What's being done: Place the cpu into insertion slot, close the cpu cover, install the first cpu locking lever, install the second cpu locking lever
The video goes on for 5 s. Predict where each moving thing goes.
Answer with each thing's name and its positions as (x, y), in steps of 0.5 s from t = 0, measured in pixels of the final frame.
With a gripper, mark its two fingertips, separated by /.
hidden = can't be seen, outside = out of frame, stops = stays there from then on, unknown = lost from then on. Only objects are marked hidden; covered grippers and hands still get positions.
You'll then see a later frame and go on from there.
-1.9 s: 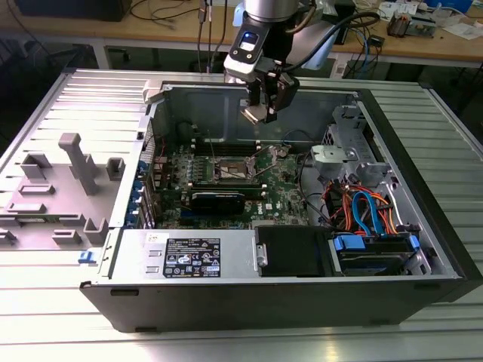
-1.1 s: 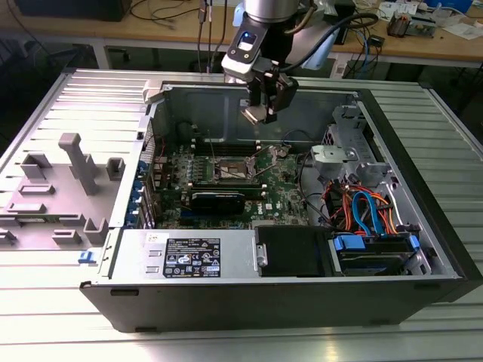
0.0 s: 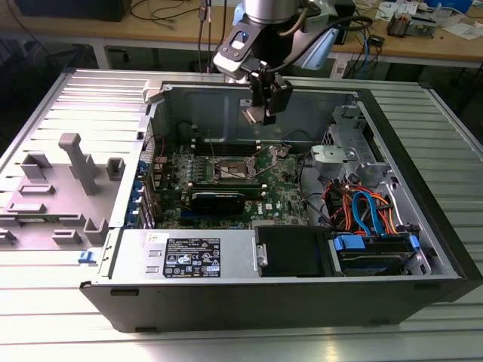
silver CPU chip: (256, 114) (256, 114) (256, 115) (256, 115) (256, 115) (256, 115) (254, 116) (252, 118) (249, 120) (247, 123) (245, 126)
gripper: (267, 123)/(258, 108) (267, 123)/(259, 109) (266, 124)/(260, 109) (266, 125)/(261, 109) (266, 125)/(261, 109) (265, 125)/(261, 110) (264, 126)/(261, 111) (259, 127)/(256, 112) (256, 129)/(254, 114) (254, 131)/(252, 116) (251, 134)/(250, 118)

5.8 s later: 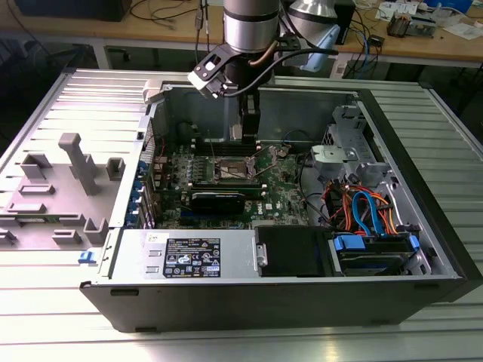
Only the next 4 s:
silver CPU chip: (241, 132) (241, 133) (240, 134) (240, 134) (240, 135) (239, 138) (237, 142) (235, 147) (233, 152)
gripper: (247, 142)/(245, 127) (246, 143)/(245, 128) (246, 143)/(245, 128) (246, 144)/(245, 128) (246, 144)/(245, 128) (246, 147)/(244, 132) (245, 152)/(243, 137) (241, 156)/(240, 141) (239, 161)/(238, 146)

